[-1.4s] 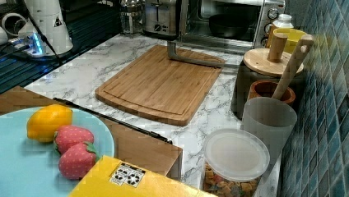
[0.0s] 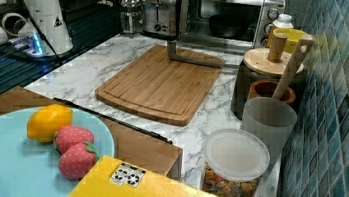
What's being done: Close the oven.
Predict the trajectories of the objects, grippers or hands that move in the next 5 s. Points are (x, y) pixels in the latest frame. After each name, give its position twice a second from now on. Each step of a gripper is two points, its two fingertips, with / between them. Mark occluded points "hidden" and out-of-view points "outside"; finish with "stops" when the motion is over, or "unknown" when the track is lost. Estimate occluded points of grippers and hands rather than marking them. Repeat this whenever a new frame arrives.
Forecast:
toaster oven glass door: (212, 54) (212, 54) (212, 54) (212, 54) (212, 54) (212, 54) (212, 53) (212, 49) (215, 36) (217, 28) (219, 24)
robot gripper: outside outside (192, 50)/(196, 53) (194, 55)/(199, 57) (195, 59)/(200, 60) (196, 63)/(201, 64) (196, 62)/(201, 63) (198, 55)/(204, 57) (205, 33)/(210, 34) outside outside

